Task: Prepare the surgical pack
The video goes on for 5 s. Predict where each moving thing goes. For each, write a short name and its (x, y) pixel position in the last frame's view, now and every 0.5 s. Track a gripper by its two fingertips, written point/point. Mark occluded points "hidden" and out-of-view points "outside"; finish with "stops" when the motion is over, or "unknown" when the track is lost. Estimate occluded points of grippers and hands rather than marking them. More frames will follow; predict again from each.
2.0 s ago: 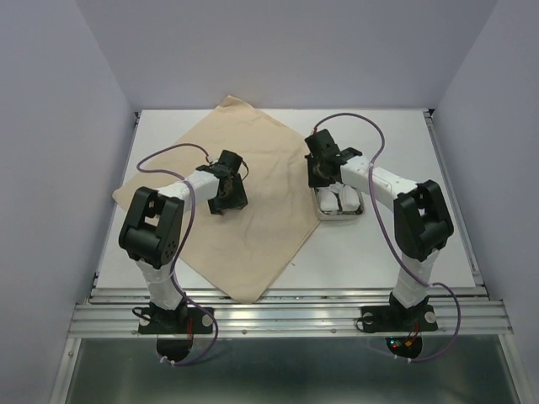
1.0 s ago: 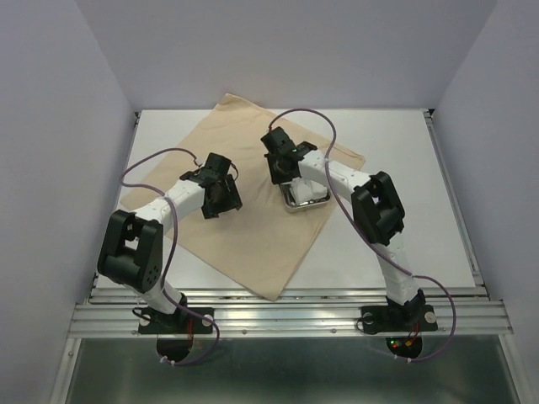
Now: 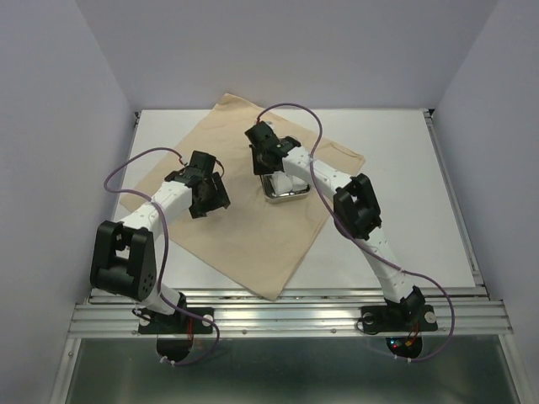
beige cloth drape: (245, 192) (245, 192) (245, 192) (247, 193) (254, 196) (264, 200) (273, 203) stops
metal tray of surgical supplies: (281, 171) (281, 170) (281, 169) (282, 172) (289, 177) (299, 182) (307, 186) (307, 184) (306, 187) (305, 192) (306, 194)
left gripper: (204, 216)/(227, 208) (204, 209)/(227, 200) (205, 209)/(227, 200) (206, 211)/(227, 204) (211, 209)/(232, 203) (218, 206)/(239, 201) (222, 204)/(244, 199) (217, 206)/(239, 200) stops
right gripper: (258, 176)/(262, 175) (281, 158)/(289, 160) (311, 162)/(320, 165) (328, 177)/(337, 180) (330, 180)/(340, 184) (331, 176)/(341, 180) (330, 175)/(341, 179) (328, 183)/(333, 184) (326, 188)/(330, 189) (325, 192)/(329, 193) (321, 194)/(330, 196)

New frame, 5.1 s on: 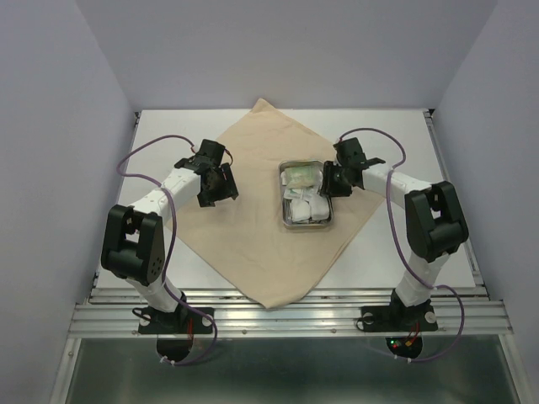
beige cloth drape: (273, 203) (273, 203) (273, 203) (273, 203) (271, 203) (265, 203) (261, 203) stops
metal tray of surgical supplies: (306, 194) (306, 194) (306, 194) (305, 194) (306, 193) (306, 193) (302, 194) (297, 195) stops
left gripper: (213, 206)/(235, 199) (210, 205)/(232, 198) (210, 212)/(231, 204) (209, 215)/(229, 208) (205, 215)/(226, 208) (199, 215)/(219, 206) (200, 217)/(220, 208) (201, 216)/(221, 208) (204, 213)/(223, 205) (216, 206)/(235, 195) (246, 196)/(264, 185)
right gripper: (320, 194)/(330, 196) (339, 176)/(353, 179) (363, 186)/(376, 193) (376, 189)/(385, 194) (379, 187)/(382, 189) (339, 159)/(341, 162) (295, 173)/(298, 176) (277, 186)/(281, 188) (269, 191)/(274, 193) (273, 194)/(281, 197) (318, 173)/(323, 179)

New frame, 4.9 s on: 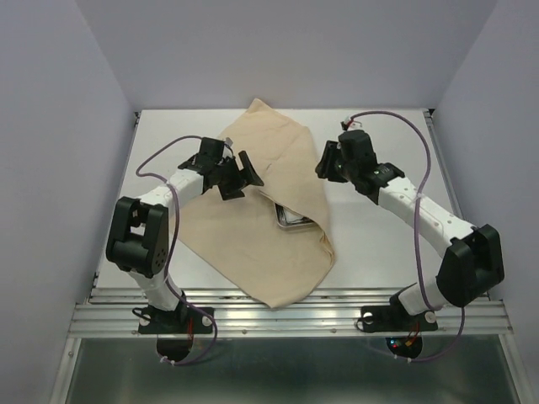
left gripper: (244, 196)/(263, 185) (257, 197)/(272, 185) (262, 193)/(271, 186) (266, 190)/(270, 187) (267, 192)/(270, 190) stops
right gripper: (317, 172)/(322, 178) (323, 180)/(328, 185) (319, 185)/(325, 190) (314, 190)/(321, 195) (296, 229)/(303, 232) (289, 238)/(295, 240) (287, 235)/(293, 236) (288, 233)/(294, 235) (290, 218)/(296, 222) (299, 203)/(304, 208) (312, 206)/(317, 209)

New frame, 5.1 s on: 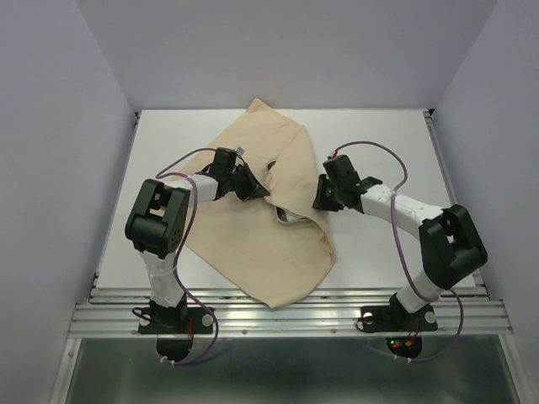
left gripper: (267, 196)/(269, 194) (256, 199)/(260, 195) (257, 189)/(259, 187) (264, 195)/(268, 193) (266, 196)/(269, 193) (268, 196)/(271, 194) (269, 196)/(273, 194) (269, 196)/(273, 194) (269, 196)/(273, 194) (268, 197)/(272, 194) (259, 202)/(265, 199)
right gripper: (313, 206)/(319, 210) (311, 212)/(317, 215) (310, 214)/(317, 217) (311, 214)/(318, 217) (301, 223)/(307, 226) (291, 232)/(297, 236) (290, 233)/(296, 235) (288, 231)/(294, 233) (292, 224)/(298, 228) (312, 206)/(316, 211) (316, 223)/(321, 225)

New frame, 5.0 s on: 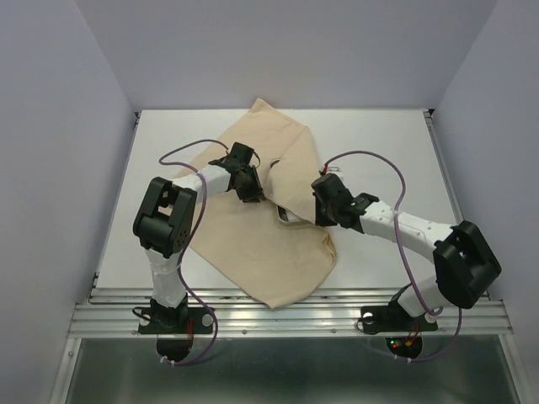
beige cloth drape: (259, 205) (259, 205) (259, 205) (259, 205) (259, 205) (259, 205) (259, 205) (259, 198) (258, 187) (257, 180) (256, 177)
left gripper: (259, 202)/(265, 199) (255, 192)/(260, 190) (259, 189)/(263, 187) (269, 190)/(272, 187) (271, 193)/(274, 191) (272, 195)/(274, 193) (272, 195)/(275, 193) (272, 195)/(275, 193) (272, 195)/(275, 193) (271, 195)/(273, 193) (267, 196)/(270, 193)
right gripper: (316, 223)/(321, 226) (319, 216)/(324, 220) (322, 216)/(327, 220) (325, 221)/(330, 224) (317, 228)/(324, 235) (282, 285)/(305, 304) (263, 308)/(274, 321) (264, 289)/(267, 294) (270, 249)/(273, 252) (267, 210)/(270, 212) (264, 179)/(266, 182)

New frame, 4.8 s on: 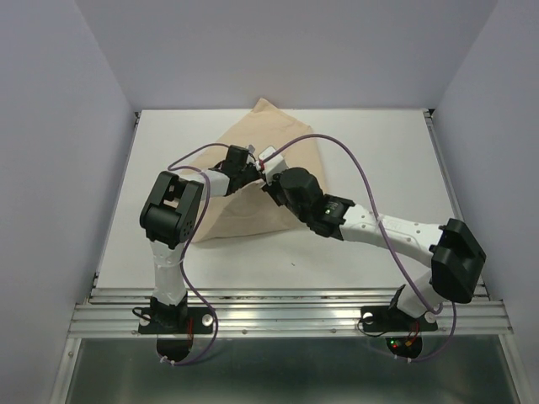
beige cloth drape: (256, 178) (255, 177) (253, 176) (249, 175) (245, 174) (243, 174) (238, 175) (235, 177) stops
left gripper: (269, 195)/(272, 193) (264, 197)/(266, 194) (254, 198)/(257, 196) (247, 198)/(250, 195) (238, 197)/(242, 194) (227, 196)/(232, 194) (208, 199)/(224, 185) (184, 201)/(208, 181) (193, 196)/(209, 185) (217, 207)/(222, 202) (220, 211)/(225, 204)
right gripper: (262, 187)/(264, 189) (267, 167)/(269, 170) (261, 165)/(264, 168) (256, 165)/(259, 167) (254, 165)/(256, 167) (253, 165)/(255, 167) (250, 166)/(253, 168) (247, 160)/(256, 169) (262, 161)/(272, 171) (293, 185)/(298, 191) (302, 195)/(306, 198)

